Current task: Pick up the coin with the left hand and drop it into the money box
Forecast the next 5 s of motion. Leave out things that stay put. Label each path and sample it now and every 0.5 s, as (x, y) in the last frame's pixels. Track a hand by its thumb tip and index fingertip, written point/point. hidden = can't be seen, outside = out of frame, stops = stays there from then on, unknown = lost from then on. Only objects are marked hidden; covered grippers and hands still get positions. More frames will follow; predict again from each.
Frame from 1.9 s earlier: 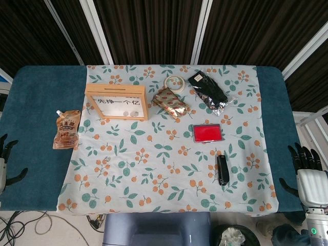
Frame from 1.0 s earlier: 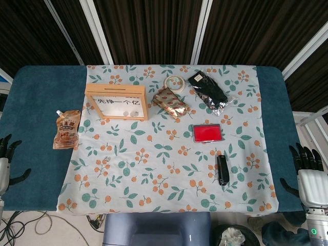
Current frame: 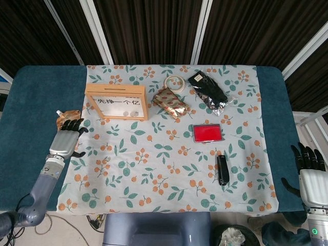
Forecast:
small silver coin: (107, 159) (107, 159) (107, 159) (107, 159) (107, 159) (107, 159) (107, 159) (107, 159) (106, 160) (106, 160) (103, 145)
left robot hand: (85, 153)/(88, 131) (97, 158)/(102, 138) (106, 160)/(111, 142) (109, 159)/(112, 144) (109, 160)/(112, 145) (109, 159)/(111, 150) (109, 160)/(111, 154) (108, 161)/(109, 157) (106, 162)/(105, 159) (106, 161)/(106, 158) (102, 147)/(102, 143)

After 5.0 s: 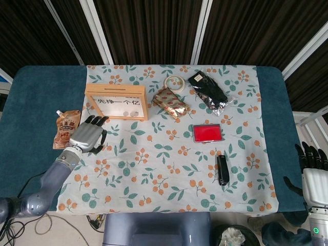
small silver coin: (103, 145) (98, 122) (96, 99) (97, 88) (102, 84) (110, 85) (115, 86) (116, 88) (117, 88) (118, 88) (119, 87)
left robot hand: (102, 147)/(102, 143) (97, 124)/(97, 121) (96, 100)/(95, 97) (96, 89)/(96, 86) (101, 85)/(101, 82) (109, 87)/(109, 84) (114, 88)/(114, 84) (115, 89)/(115, 86) (116, 90)/(116, 87) (116, 90)/(116, 87) (117, 89)/(118, 86)
right robot hand: (284, 177)/(296, 145) (285, 177)/(296, 145) (289, 175)/(300, 143) (294, 175)/(304, 143) (299, 174)/(310, 142) (302, 173)/(314, 142) (304, 173)/(316, 142) (305, 173)/(318, 142) (305, 172)/(319, 141) (306, 172)/(320, 141) (307, 172)/(322, 141)

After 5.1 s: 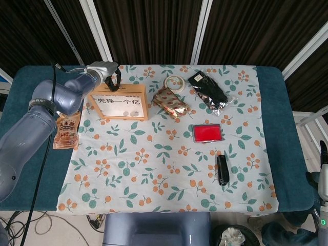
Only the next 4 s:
small silver coin: (120, 87) (120, 87) (120, 87) (122, 93) (129, 113) stops
left robot hand: (117, 89)/(118, 85) (118, 88)/(119, 84) (120, 94)/(122, 84) (121, 97)/(123, 86) (119, 96)/(121, 84) (114, 83)/(123, 59) (67, 106)/(71, 78) (59, 136)/(60, 110) (56, 154)/(56, 130)
right robot hand: (307, 172)/(322, 141) (309, 172)/(324, 141) (311, 172)/(327, 140) (312, 172)/(327, 140) (312, 172)/(327, 140) (310, 171)/(327, 140) (305, 171)/(321, 139) (299, 171)/(312, 139) (291, 174)/(301, 141)

